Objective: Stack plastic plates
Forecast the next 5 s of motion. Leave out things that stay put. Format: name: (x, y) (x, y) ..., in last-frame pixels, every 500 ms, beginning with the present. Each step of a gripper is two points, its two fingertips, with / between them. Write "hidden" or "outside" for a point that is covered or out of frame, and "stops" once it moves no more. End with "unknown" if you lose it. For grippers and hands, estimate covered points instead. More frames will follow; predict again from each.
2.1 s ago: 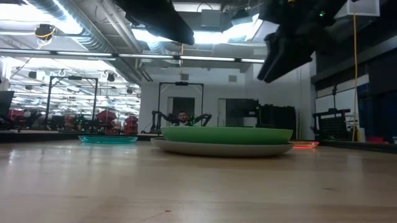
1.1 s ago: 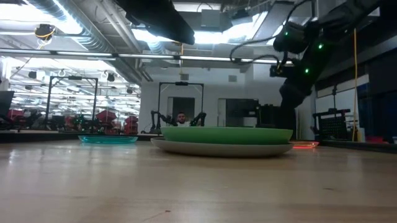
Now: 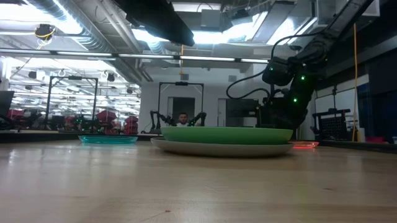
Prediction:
translucent orange plate: (291, 144) (291, 144) (290, 144) (272, 133) (254, 119) (236, 105) (226, 111) (226, 120) (226, 120) hidden hidden
robot's left gripper: (193, 43)/(192, 38) (194, 43)/(192, 38) (193, 43)/(192, 38) (193, 43)/(192, 38) (193, 43)/(192, 38) (194, 43)/(192, 38) (194, 42)/(192, 38) (194, 42)/(192, 38) (194, 42)/(192, 37) (188, 50)/(186, 47) (152, 93)/(154, 94)
robot's right gripper: (278, 141)/(281, 138) (279, 146)/(281, 144) (278, 144)/(278, 144) (267, 129)/(267, 129) (255, 106)/(255, 106) (248, 92)/(248, 92) (241, 103)/(241, 103) (240, 109)/(239, 109) (241, 109)/(238, 108) (261, 87)/(254, 88) (302, 89)/(293, 92)

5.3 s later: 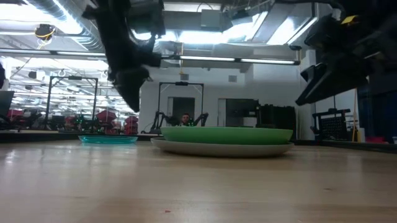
translucent teal plate: (108, 139) (108, 139) (108, 139) (108, 139) (105, 139) (114, 136) (156, 111) (183, 95) (203, 79) (210, 88) (214, 104)
robot's left gripper: (135, 108)/(138, 110) (122, 126)/(125, 128) (119, 133)/(123, 136) (113, 139)/(117, 142) (116, 141)/(116, 141) (124, 134)/(124, 134) (159, 108)/(159, 108) (180, 84)/(180, 84) (199, 63)/(199, 63) (212, 84)/(212, 84) (212, 96)/(212, 96)
robot's right gripper: (306, 96)/(297, 98) (301, 96)/(294, 98) (301, 96)/(294, 98) (297, 96)/(291, 97) stops

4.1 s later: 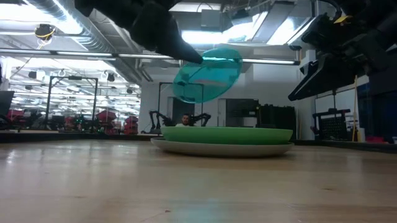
translucent teal plate: (207, 76) (211, 91) (215, 107) (218, 116) hidden hidden hidden hidden hidden hidden hidden
robot's left gripper: (201, 61)/(201, 61) (212, 89)/(212, 89) (212, 97)/(212, 97) (210, 104)/(211, 105) (199, 82)/(201, 83) (173, 107)/(178, 108) (164, 132)/(170, 131) (170, 138)/(176, 136) (169, 139)/(175, 137) (172, 142)/(178, 140) (173, 142)/(176, 141)

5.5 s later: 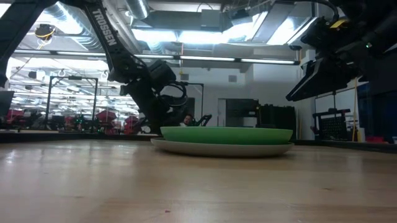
translucent pink plate: hidden hidden (205, 105) (214, 101) (220, 108) (220, 117) (217, 126) hidden hidden hidden hidden
robot's left gripper: (174, 139)/(175, 139) (176, 135)/(177, 135) (183, 103)/(183, 103) (196, 94)/(196, 94) (200, 94)/(201, 94) (199, 111)/(199, 111) (199, 111)/(202, 110) (195, 82)/(198, 80) (200, 73)/(201, 71) (191, 54)/(191, 54) (164, 43)/(164, 43)
robot's right gripper: (290, 94)/(286, 94) (290, 94)/(286, 94) (290, 94)/(286, 94) (290, 93)/(286, 94) (290, 94)/(286, 94) (290, 93)/(286, 94) (290, 93)/(286, 93) (291, 93)/(286, 93) (292, 89)/(287, 90) (306, 49)/(305, 49) (320, 26)/(319, 27)

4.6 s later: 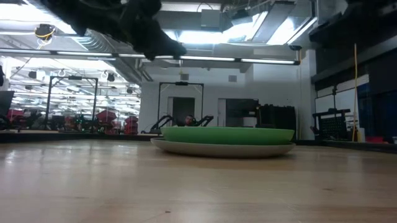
robot's left gripper: (186, 53)/(186, 53) (158, 46)/(158, 46) (139, 52)/(138, 52) (118, 46)/(118, 46) (100, 46)/(100, 45) (105, 57)/(105, 57) stops
robot's right gripper: (310, 37)/(309, 37) (316, 36)/(315, 37) (310, 53)/(310, 54) (311, 59)/(310, 59) (310, 57)/(310, 58) (310, 61)/(309, 61) stops

